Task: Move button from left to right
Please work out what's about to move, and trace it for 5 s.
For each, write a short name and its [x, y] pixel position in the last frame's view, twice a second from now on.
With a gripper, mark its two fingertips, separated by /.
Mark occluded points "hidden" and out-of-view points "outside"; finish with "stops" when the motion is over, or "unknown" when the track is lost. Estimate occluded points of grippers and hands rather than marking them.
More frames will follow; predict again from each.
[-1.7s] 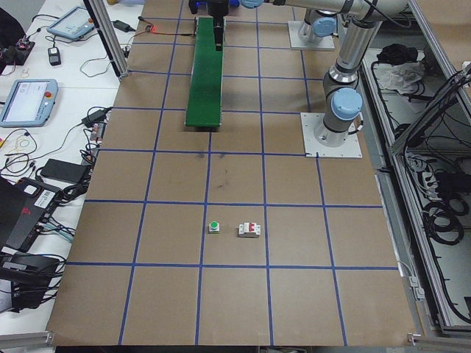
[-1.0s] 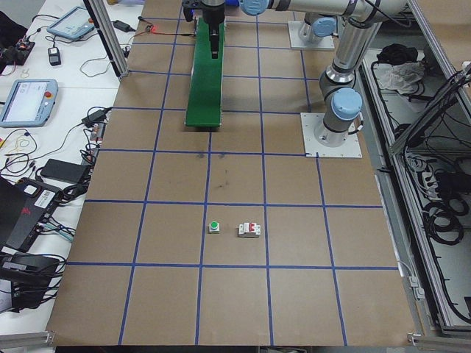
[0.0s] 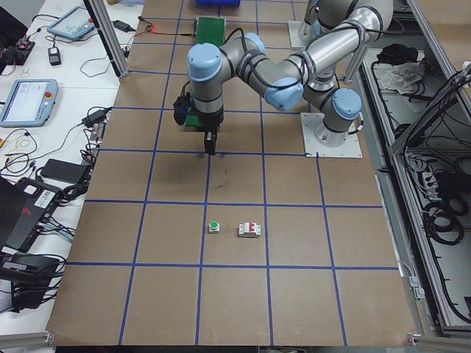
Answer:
green push button: [214, 227] [214, 227] [214, 227] [214, 227] [214, 227] [214, 227] [215, 223] [215, 220] [213, 201] [205, 156] [198, 118]
black robot gripper: [210, 154]/[211, 143] [208, 184]/[209, 172] [205, 213]/[206, 200] [203, 241]/[204, 227] [207, 241]/[208, 228] [210, 241]/[211, 228] [210, 236]/[212, 225] [210, 231]/[212, 221] [208, 209]/[210, 202] [200, 162]/[204, 156] [194, 122]/[200, 118]

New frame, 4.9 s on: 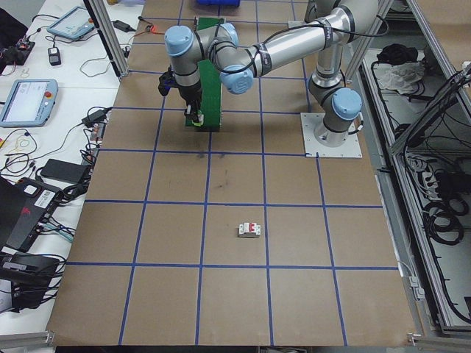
green push button: [198, 118] [199, 115] [200, 112] [200, 109] [199, 104] [199, 105] [200, 106] [200, 101] [201, 98] hidden hidden
black robot gripper: [194, 122]/[199, 118] [195, 119]/[201, 116] [196, 116]/[203, 115] [196, 111]/[204, 111] [195, 106]/[204, 106] [195, 107]/[204, 107] [195, 109]/[204, 109] [192, 107]/[210, 106] [191, 104]/[214, 103] [195, 101]/[217, 97] [201, 98]/[215, 92]

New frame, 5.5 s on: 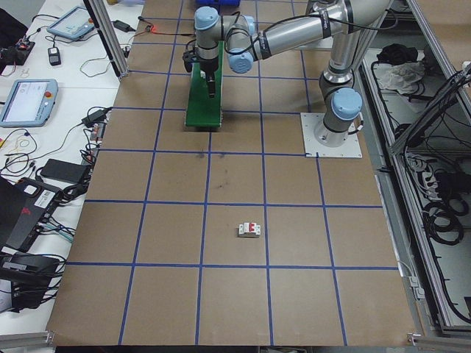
green push button: [204, 73] [204, 67] [205, 61] [206, 55] [206, 50] hidden hidden hidden hidden hidden hidden
black robot gripper: [212, 97]/[208, 88] [210, 77]/[208, 69] [207, 58]/[207, 49] [206, 48]/[207, 40] stops

